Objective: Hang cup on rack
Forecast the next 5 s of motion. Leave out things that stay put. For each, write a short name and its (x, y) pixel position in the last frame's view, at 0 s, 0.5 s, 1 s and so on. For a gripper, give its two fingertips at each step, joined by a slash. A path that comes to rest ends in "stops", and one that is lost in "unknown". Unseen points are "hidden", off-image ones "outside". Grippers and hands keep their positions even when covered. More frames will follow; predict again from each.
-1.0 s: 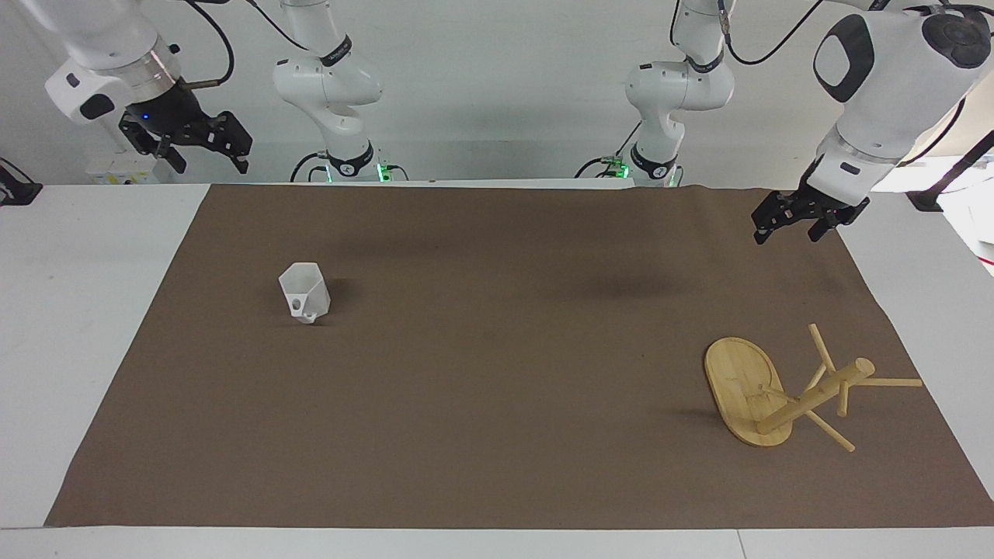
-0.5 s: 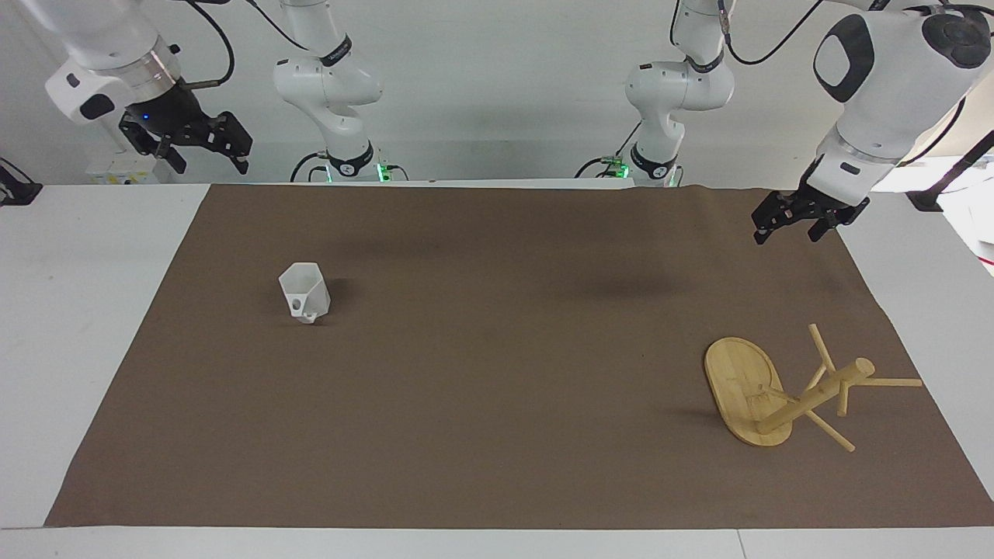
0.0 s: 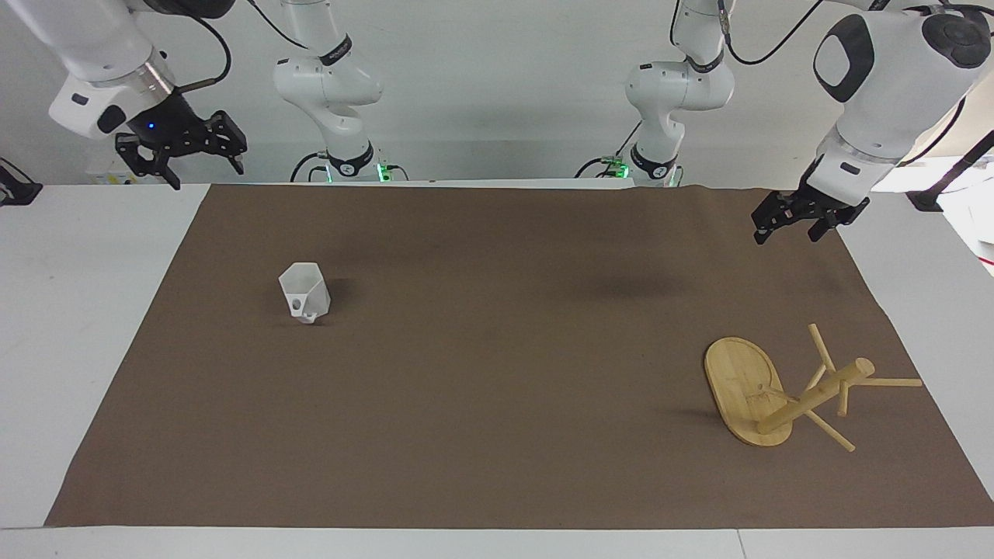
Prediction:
white faceted cup: (304, 292) (304, 292) (304, 292) (304, 292) (304, 292) (304, 292) (304, 292) (309, 291) (339, 288) (427, 280) (505, 260)
robot's left gripper: (762, 239)/(813, 235) (762, 239)/(813, 235) (762, 239)/(813, 235) (762, 239)/(813, 235) (762, 239)/(813, 235) (762, 239)/(813, 235) (760, 239)/(811, 236) (746, 239)/(798, 237) (722, 240)/(772, 235) (609, 274)/(651, 262) (555, 280)/(597, 268)
robot's right gripper: (180, 186)/(238, 171) (161, 266)/(197, 224) (205, 301)/(218, 257) (263, 305)/(269, 266) (282, 309)/(288, 272) (292, 313)/(299, 277) (303, 313)/(308, 277) (314, 309)/(318, 273) (346, 304)/(345, 276) (462, 301)/(460, 267) (518, 280)/(519, 246)

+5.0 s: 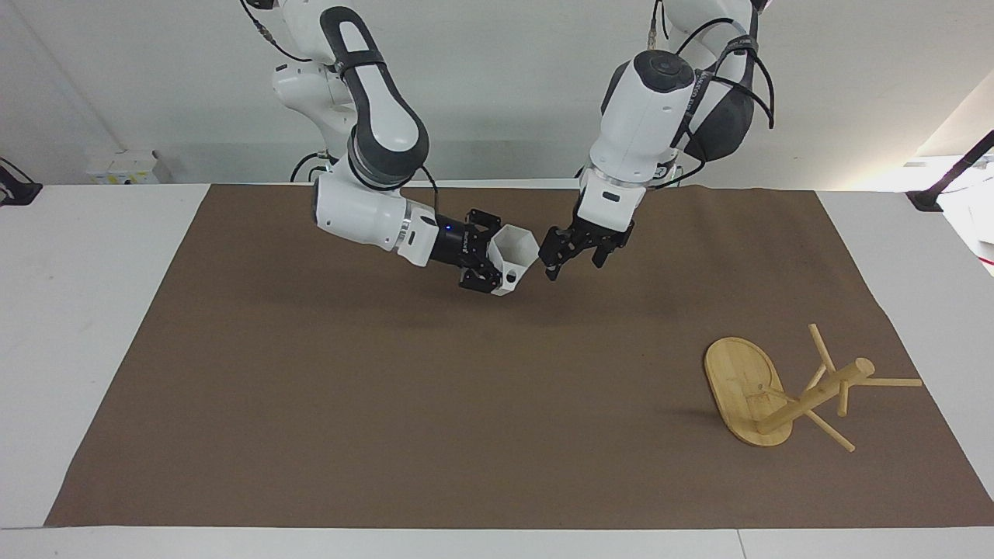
white faceted cup: (513, 258) (517, 261) (516, 261) (520, 266) (555, 300) (644, 384) (699, 391) (710, 377) (727, 372) (745, 379) (764, 393)
robot's left gripper: (554, 278)/(596, 266) (524, 257)/(565, 246) (532, 255)/(540, 253) (534, 255)/(536, 254) (571, 278)/(573, 277) (658, 361)/(659, 360) (709, 366)/(709, 365) (718, 352)/(718, 351) (746, 344)/(746, 343) (758, 351)/(757, 348) (767, 319)/(771, 301)
robot's right gripper: (519, 281)/(520, 247) (522, 282)/(524, 248) (521, 283)/(523, 249) (515, 288)/(518, 247) (407, 311)/(409, 270) (297, 322)/(314, 279) (200, 274)/(247, 237) (192, 190)/(252, 179) (186, 177)/(245, 174) stops

